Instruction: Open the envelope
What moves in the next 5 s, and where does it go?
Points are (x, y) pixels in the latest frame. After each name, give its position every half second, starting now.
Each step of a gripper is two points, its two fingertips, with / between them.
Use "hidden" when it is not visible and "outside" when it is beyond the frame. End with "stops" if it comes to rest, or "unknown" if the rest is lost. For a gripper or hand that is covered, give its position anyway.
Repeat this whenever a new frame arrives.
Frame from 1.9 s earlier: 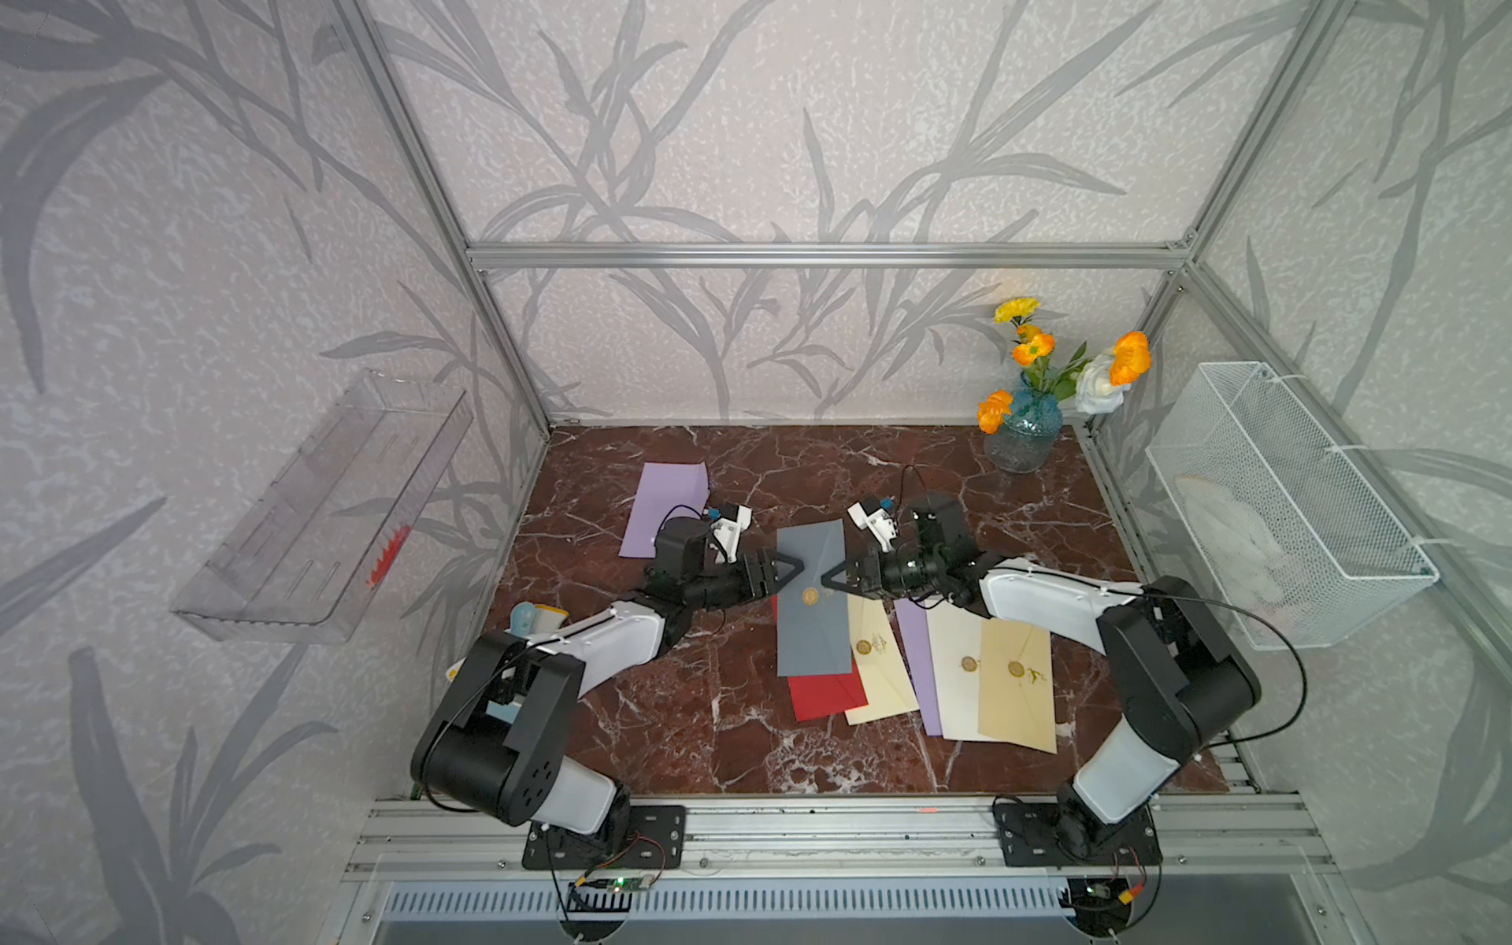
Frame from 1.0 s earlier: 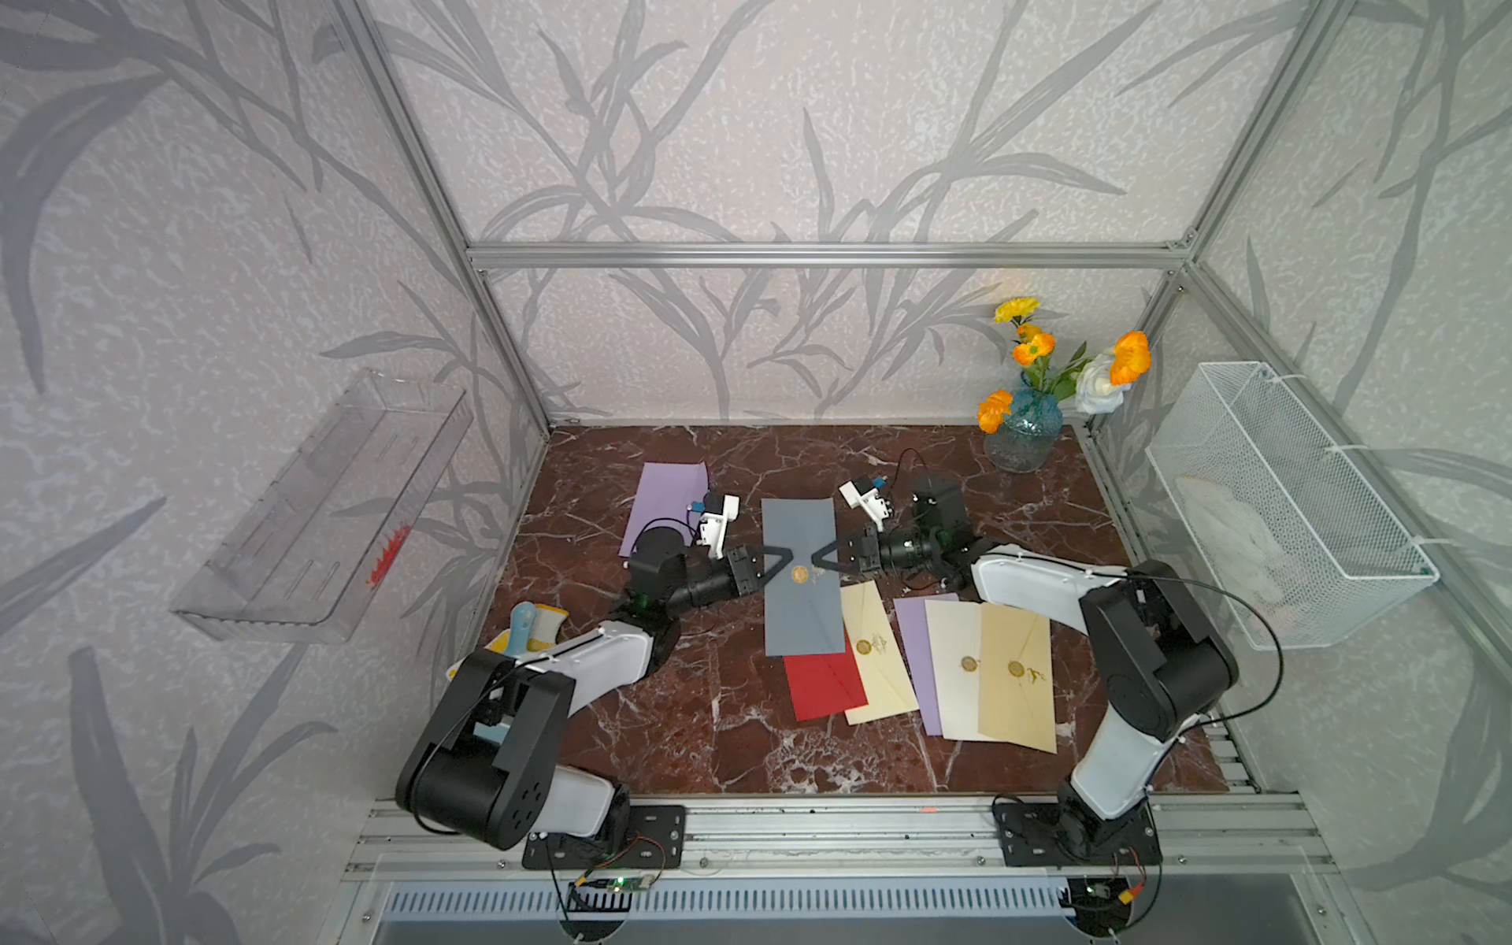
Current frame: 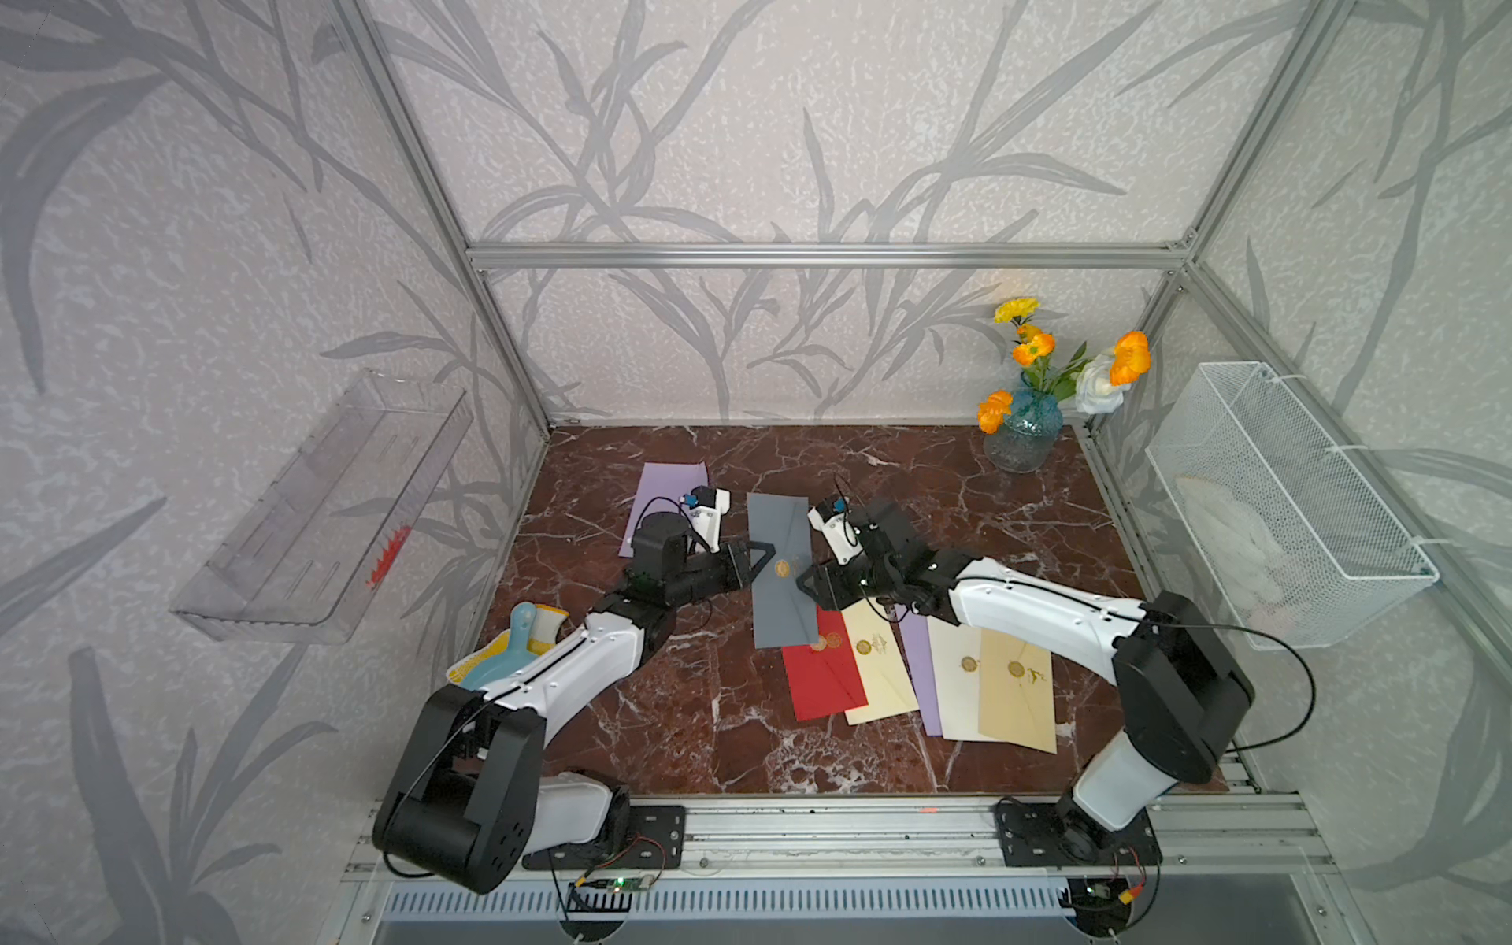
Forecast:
gray envelope: (782, 569) (772, 553) (763, 558) (758, 550) (754, 550) (750, 550) (749, 552) (749, 553) (753, 553) (759, 558) (768, 564)
robot's right gripper: (796, 582)/(816, 572) (801, 597)/(826, 581) (786, 600)/(810, 580) (772, 589)/(796, 571) (776, 576)/(802, 559) (778, 569)/(804, 553) (779, 565)/(805, 548) (778, 561)/(807, 541) (782, 555)/(813, 536) (795, 543)/(826, 526) (805, 533)/(838, 520)

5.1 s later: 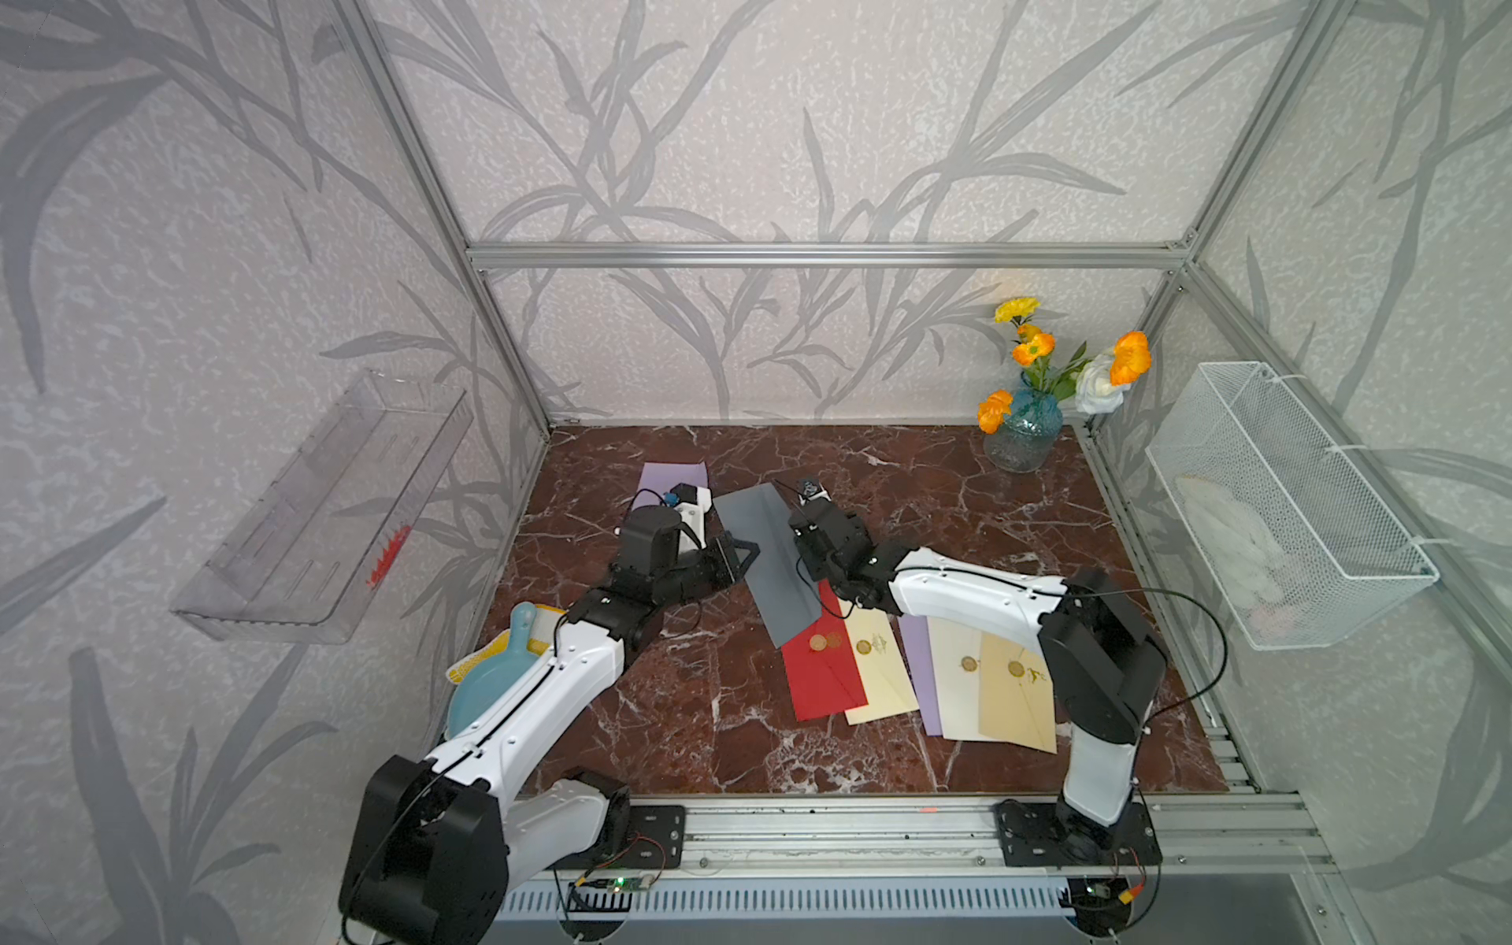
gray envelope: (770, 565) (771, 555) (773, 541) (779, 508) (784, 492) (783, 497) (780, 500) stops
robot's left gripper: (757, 550)/(758, 550) (781, 542)/(781, 542) (752, 536)/(753, 536) (762, 482)/(762, 482) (768, 478)/(769, 477) (767, 481)/(768, 481) (754, 479)/(762, 476) (734, 483)/(754, 477) (737, 477)/(761, 471) (768, 562)/(792, 553) (782, 614)/(805, 603)
robot's right gripper: (806, 533)/(838, 520) (801, 548)/(832, 536) (818, 543)/(850, 532) (852, 552)/(887, 539) (866, 560)/(902, 547) (866, 560)/(902, 548) (866, 560)/(903, 548) (868, 562)/(904, 550) (854, 576)/(889, 562) (835, 591)/(865, 583) (824, 601)/(849, 599)

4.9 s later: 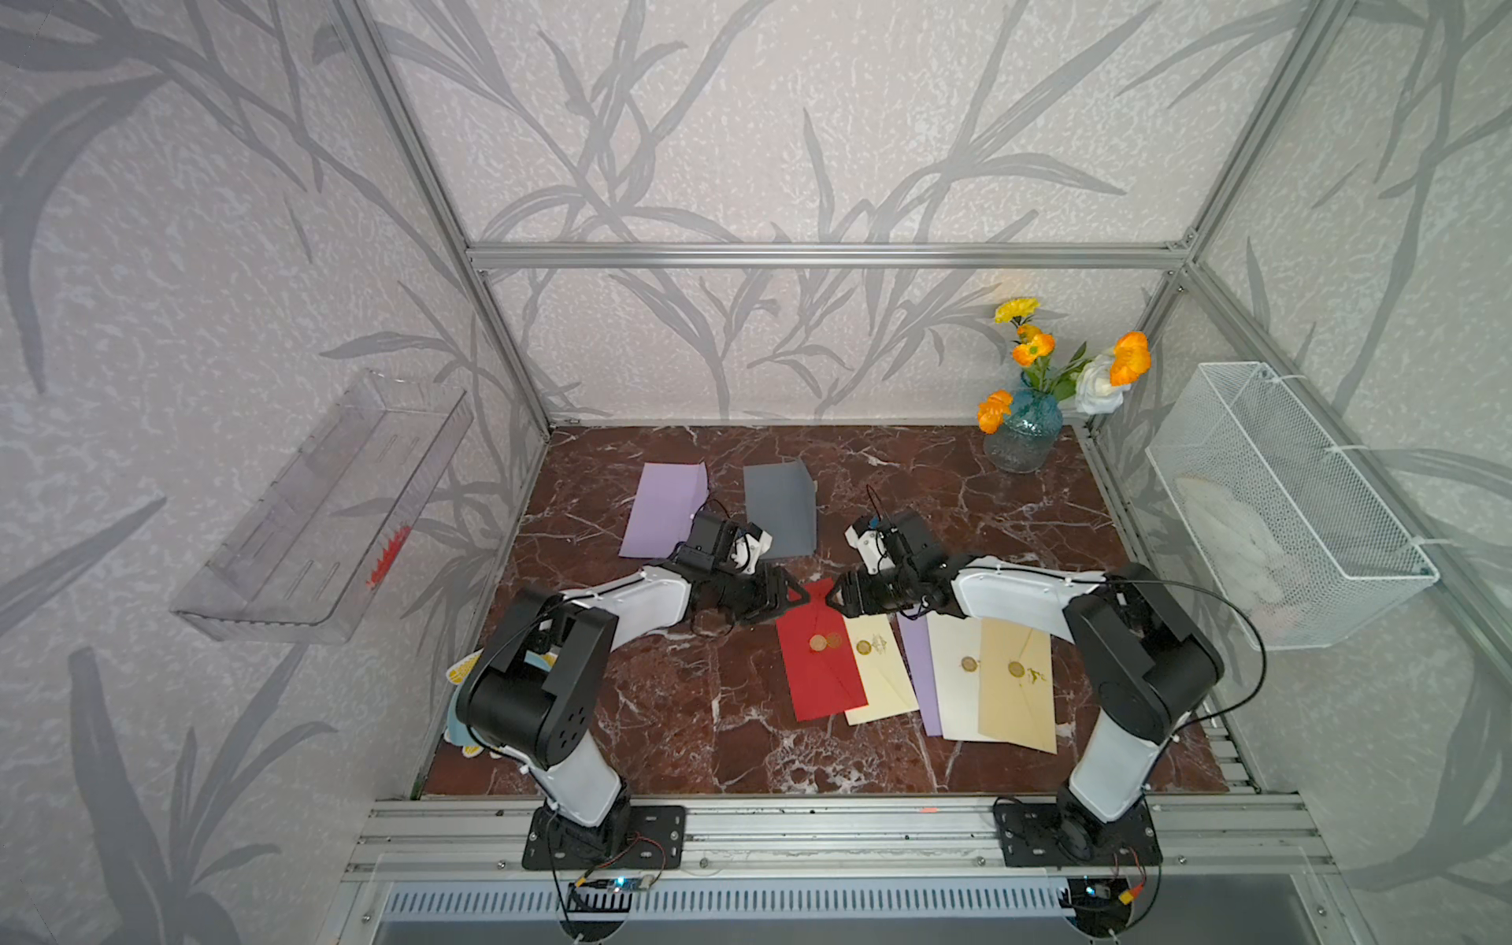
red envelope: (817, 650) (819, 650) (825, 645) (825, 641) (817, 614) (806, 575) (791, 546) (780, 549) (774, 554) (778, 564) (779, 569)
robot's left gripper: (784, 609)/(807, 597) (778, 632)/(801, 620) (783, 633)/(804, 620) (788, 631)/(807, 619) (784, 624)/(805, 613) (771, 581)/(793, 572) (748, 549)/(771, 544) (756, 550)/(773, 547) (764, 541)/(775, 539) stops
robot's right gripper: (825, 599)/(849, 596) (822, 607)/(844, 608) (820, 600)/(836, 604) (816, 606)/(823, 608) (819, 606)/(819, 606) (807, 551)/(807, 551) (792, 514)/(792, 514) (780, 514)/(780, 514) (774, 521)/(774, 521) (778, 538)/(778, 538) (776, 540)/(776, 540)

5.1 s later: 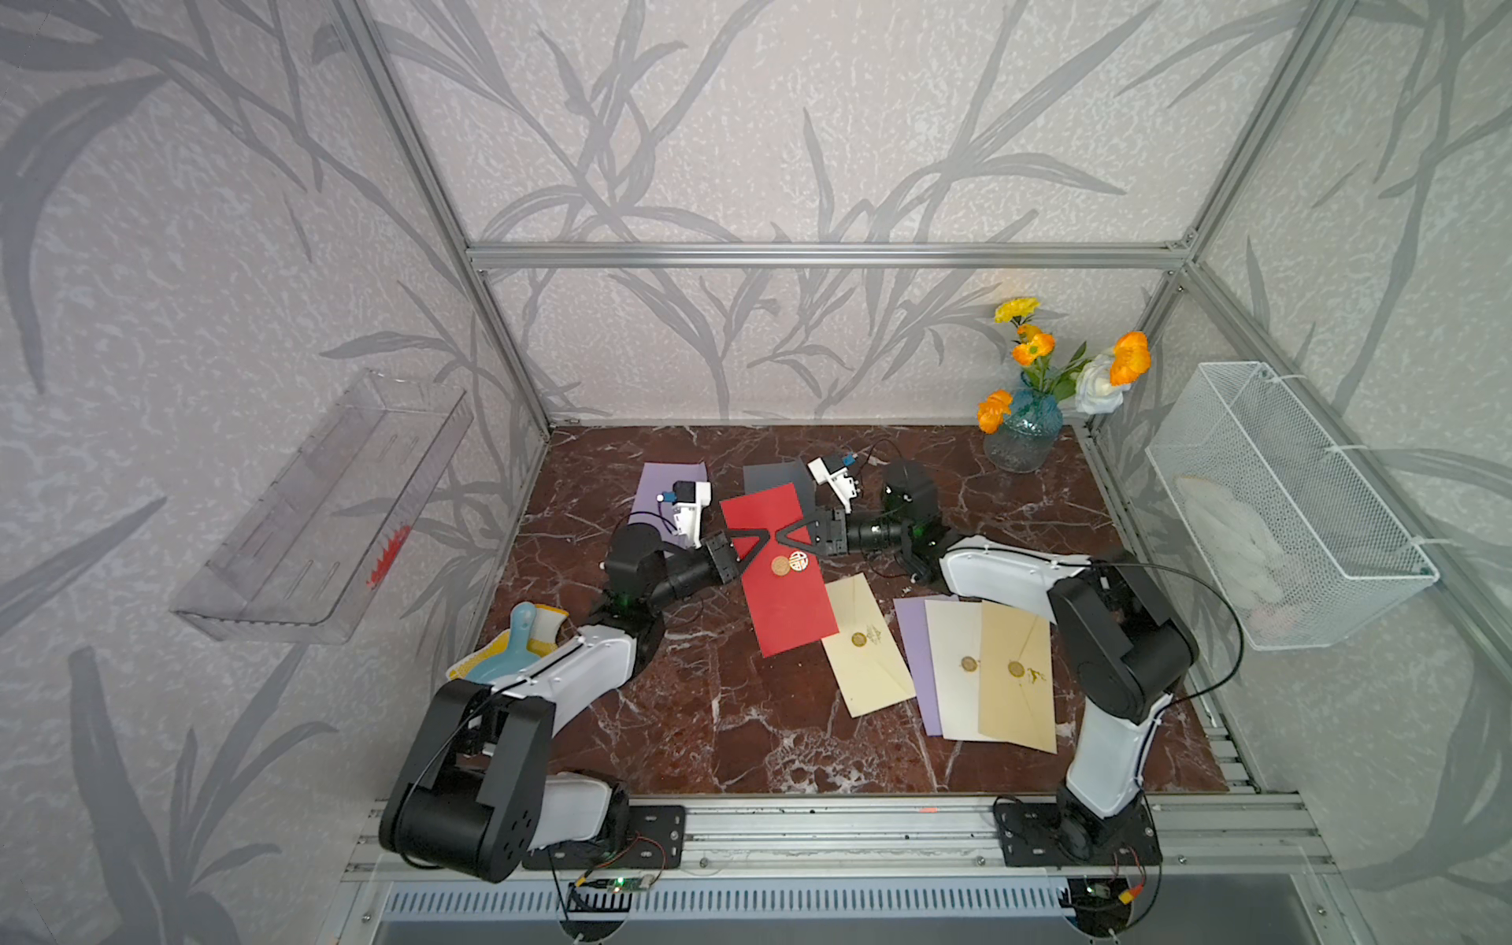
red envelope: (780, 569) (772, 565) (758, 534) (751, 541) (748, 541) (744, 541) (742, 539) (737, 539) (737, 546) (742, 551) (750, 554)
robot's left gripper: (767, 536)/(768, 535) (761, 529)/(761, 528) (750, 499)/(751, 499) (741, 508)/(741, 507) (739, 509)/(741, 508) (739, 508)/(740, 507) (736, 506)/(737, 505) (727, 507)/(728, 507) (726, 520)/(727, 519) stops
robot's right gripper: (776, 540)/(776, 540) (781, 537)/(796, 532) (776, 576)/(801, 553) (784, 574)/(812, 549) (785, 568)/(813, 544) (776, 577)/(803, 552) (765, 574)/(793, 550) (767, 561)/(797, 539) (771, 554)/(801, 532) (763, 548)/(795, 525) (779, 535)/(814, 513)

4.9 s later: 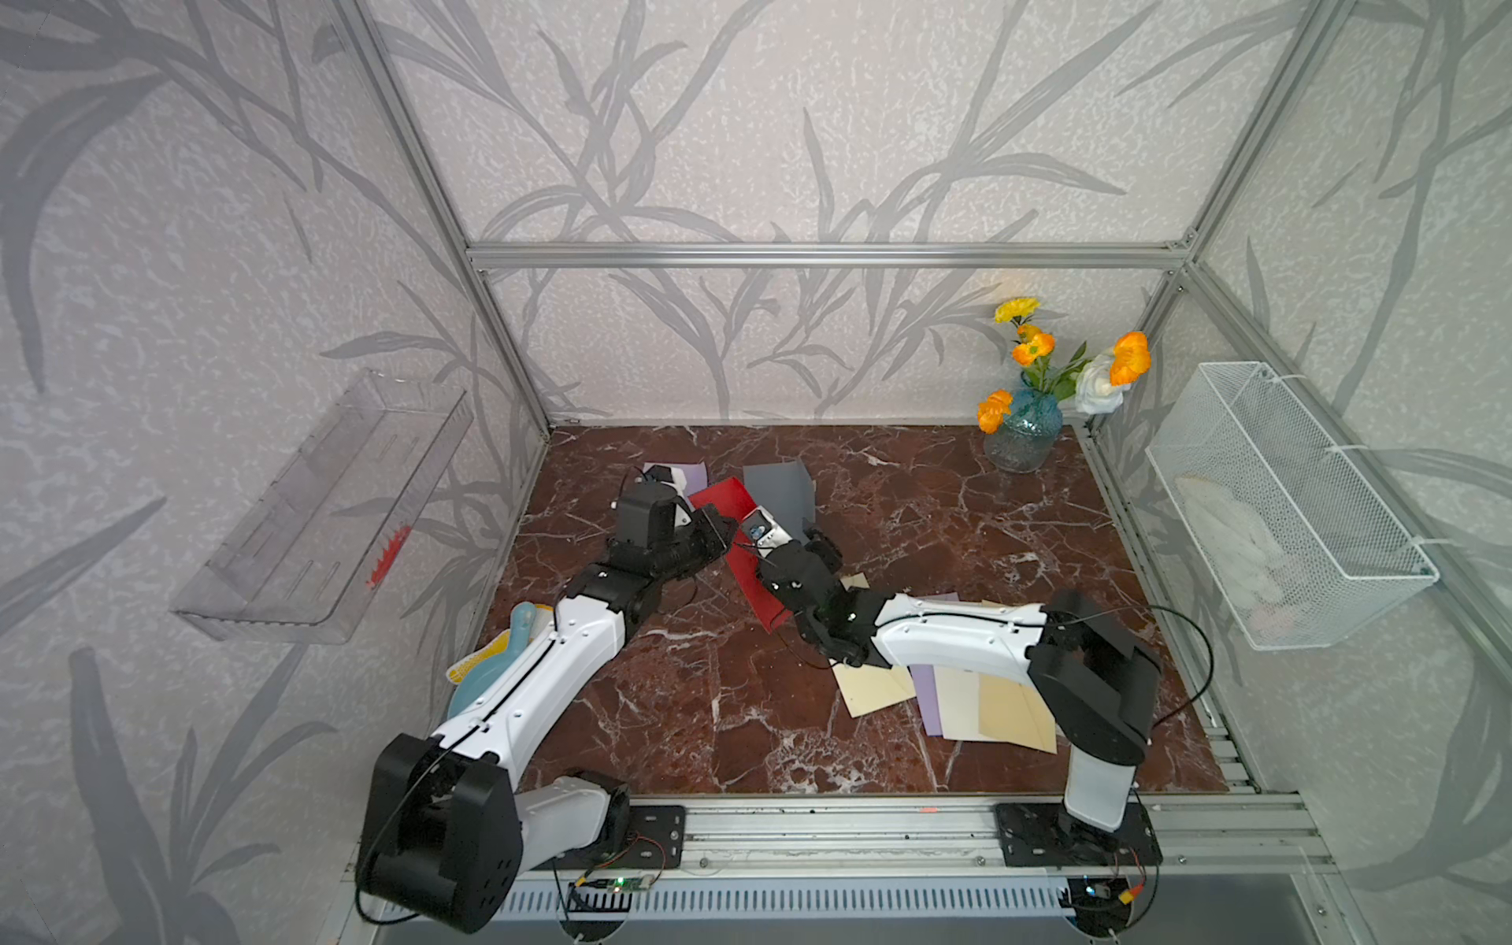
red envelope: (747, 553) (763, 560) (770, 562) (768, 539) (777, 530) (786, 510) (794, 498) (798, 497) (804, 501) (810, 498) (818, 487)
robot's left gripper: (735, 524)/(736, 523) (745, 529)/(745, 528) (759, 530)/(760, 530) (773, 516)/(773, 516) (764, 506)/(765, 506) (767, 488)/(768, 487) (772, 462)/(773, 462) (774, 471)/(774, 471) (786, 474)/(786, 474) stops
robot's right gripper: (770, 542)/(804, 519) (800, 529)/(835, 511) (807, 530)/(842, 513) (806, 541)/(840, 525) (826, 549)/(861, 534) (855, 541)/(894, 527) (838, 560)/(874, 543) (847, 545)/(878, 529) (837, 533)/(854, 522) (840, 524)/(840, 524) (833, 518)/(833, 518)

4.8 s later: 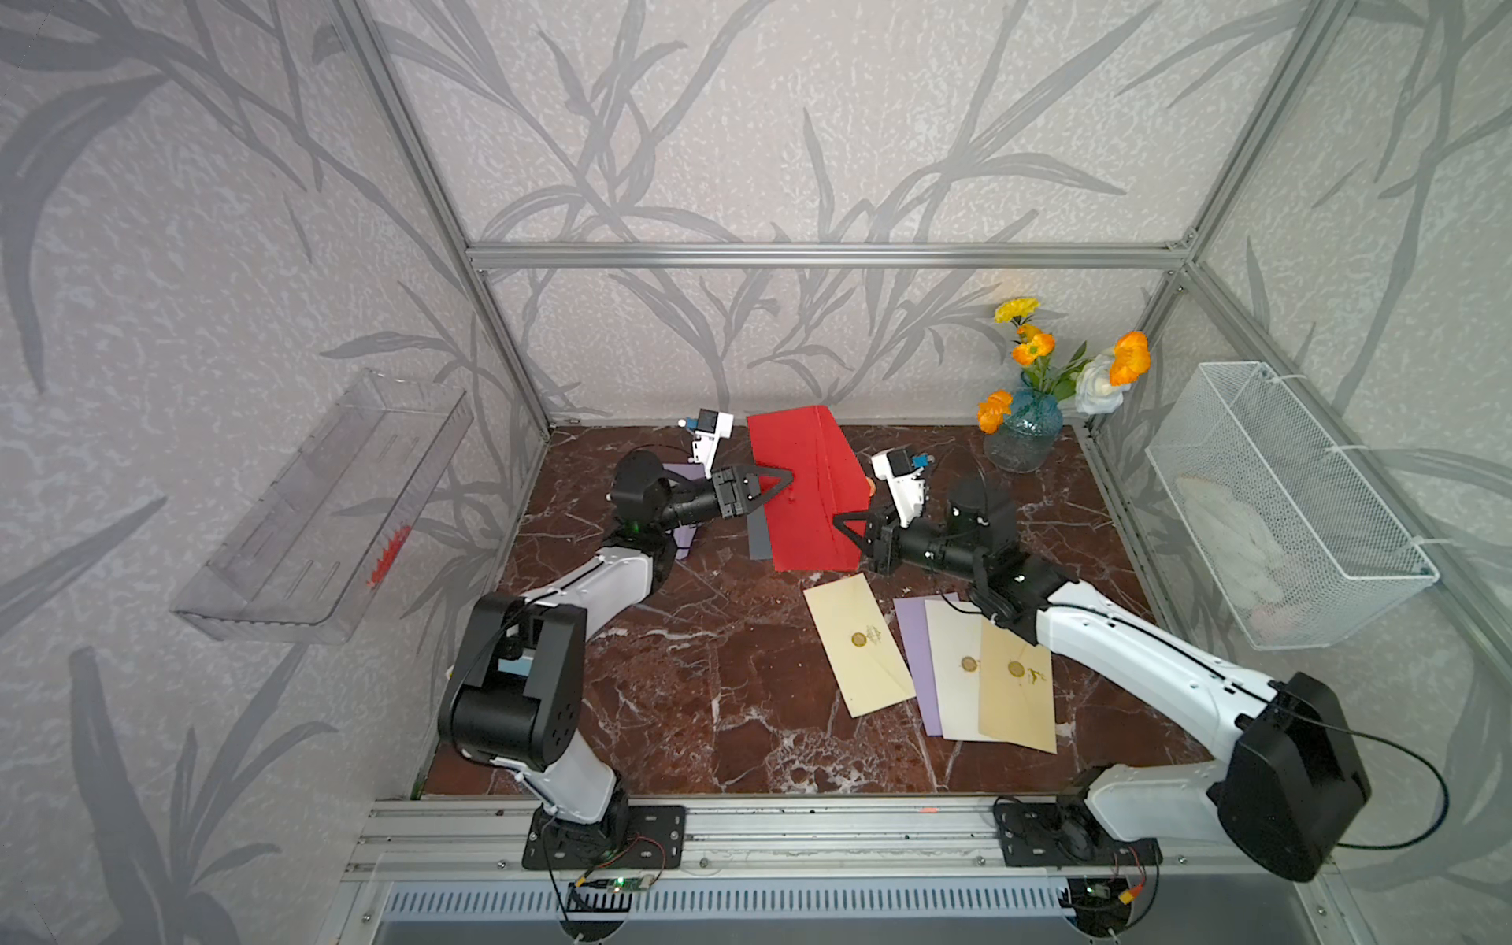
red envelope: (813, 491) (829, 477) (855, 477) (874, 470) (873, 483) (880, 489) stops
robot's left gripper: (784, 477)/(789, 476) (762, 473)/(773, 469) (728, 476)/(747, 472) (726, 488)/(745, 482) (725, 490)/(745, 484) (726, 492)/(744, 486) (726, 492)/(744, 486) (732, 503)/(755, 494) (762, 558)/(784, 545) (771, 583)/(793, 567) (771, 599)/(792, 582)
robot's right gripper: (835, 519)/(835, 519) (844, 508)/(844, 508) (875, 502)/(875, 502) (881, 480)/(881, 480) (886, 489)/(886, 489) (895, 500)/(895, 500) (895, 504)/(905, 508) (899, 504)/(914, 506) (862, 585)/(878, 584) (866, 613)/(883, 612) (867, 629)/(884, 628)

